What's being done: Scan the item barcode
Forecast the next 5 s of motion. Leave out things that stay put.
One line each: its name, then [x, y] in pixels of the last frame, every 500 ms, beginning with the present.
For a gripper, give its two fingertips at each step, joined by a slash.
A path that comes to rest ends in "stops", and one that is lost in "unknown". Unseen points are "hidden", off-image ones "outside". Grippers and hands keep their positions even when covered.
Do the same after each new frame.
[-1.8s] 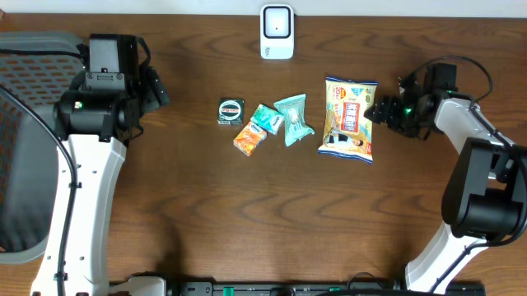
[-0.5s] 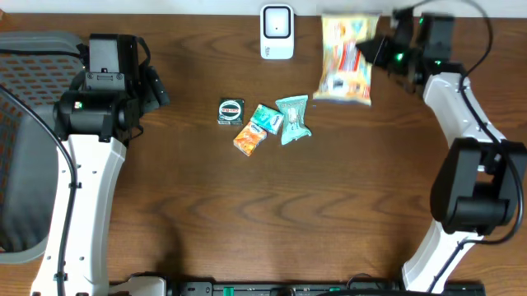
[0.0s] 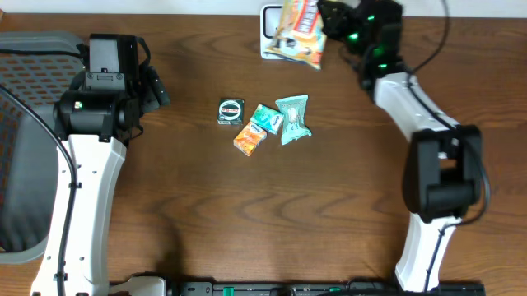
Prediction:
yellow snack bag: [300, 24] [291, 16] [311, 17] [439, 59] [503, 104] [512, 123] stops
mint green wipes packet: [293, 119] [293, 119] [293, 119] [293, 119] [293, 119] [293, 119] [293, 119] [293, 119] [293, 120] [310, 118] [318, 118]
robot's right gripper: [319, 5]/[319, 5] outside outside [484, 32]/[484, 32] outside [449, 55]/[469, 80] [319, 71]/[349, 76] [297, 97]/[314, 95] [286, 111]/[295, 109] [303, 121]/[311, 119] [320, 108]/[334, 103]

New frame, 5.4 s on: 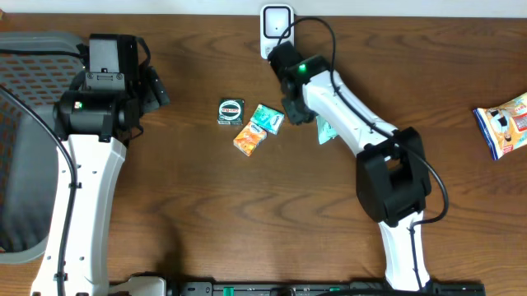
robot's right gripper: [304, 114]/[318, 108] [314, 123]/[329, 117] [326, 124]/[326, 124] [300, 113]/[300, 113] [303, 113]/[312, 111] [292, 118]/[304, 111] [301, 132]/[314, 124] [314, 130]/[325, 123] [312, 126]/[322, 118] [324, 124]/[333, 119] [319, 123]/[319, 123]

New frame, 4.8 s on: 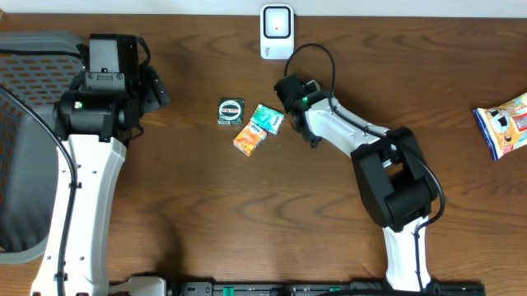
mint green wipes packet: hidden [300, 111] [321, 118] [360, 119] [360, 122] [361, 125] stops
robot's right gripper: [329, 122]/[329, 122] [297, 113]/[297, 113] [322, 120]/[322, 120] [361, 121]/[363, 123] [383, 127]/[390, 132] [391, 118]/[414, 129] [361, 115]/[385, 120] [355, 121]/[379, 119] [327, 122]/[349, 115] [333, 133]/[356, 125] [355, 134]/[370, 129]

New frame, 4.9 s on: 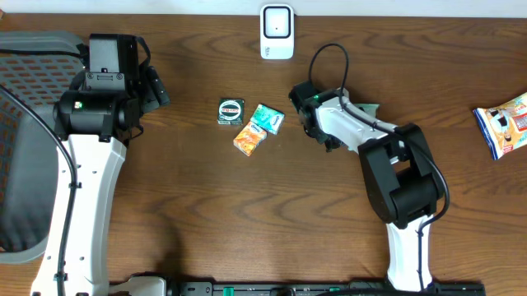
mint green wipes packet: [362, 127] [365, 127] [330, 110] [326, 112] [336, 126] [343, 137] [341, 137] [332, 121] [303, 90] [279, 81] [276, 69]
robot's right gripper: [350, 135]/[370, 127] [366, 134]/[366, 134] [329, 115]/[329, 115] [322, 124]/[322, 124] [352, 137]/[357, 141] [348, 127]/[369, 137] [338, 144]/[340, 144] [339, 126]/[339, 126] [291, 95]/[291, 95] [284, 93]/[284, 91] [281, 75]/[281, 75]

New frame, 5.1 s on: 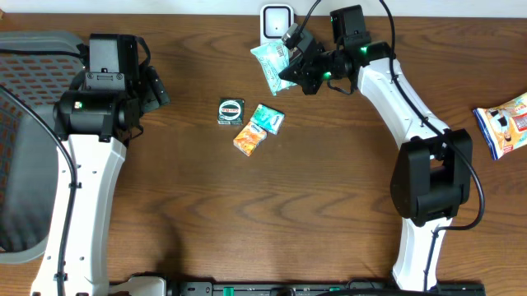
mint green wipes packet: [276, 67] [275, 65] [274, 65] [275, 66] [276, 67] [277, 67] [277, 67] hidden hidden hidden [352, 108]
robot's right gripper: [281, 74]/[281, 74] [281, 73]/[281, 73] [281, 73]/[281, 73] [281, 73]/[281, 73] [283, 75]/[283, 75] [284, 75]/[284, 75] [284, 75]/[284, 75] [288, 76]/[288, 76] [334, 81]/[334, 81] [375, 103]/[375, 103] [330, 123]/[349, 107]

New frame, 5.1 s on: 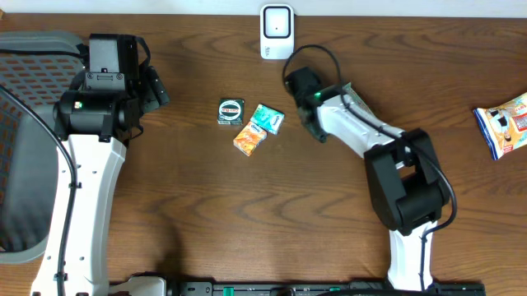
mint green wipes packet: [352, 108] [351, 109] [351, 109] [351, 108] [345, 95] [323, 64] [294, 26] [283, 13] [283, 18] [287, 16] [287, 16]
robot's right gripper: [321, 126]/[342, 107] [315, 89]/[347, 70] [328, 89]/[361, 75] [343, 111]/[363, 103] [347, 110]/[349, 109] [311, 50]/[313, 49] [280, 21]/[282, 21] [279, 13]/[281, 12] [283, 25]/[285, 25] [286, 27]/[288, 27] [291, 9]/[294, 9]

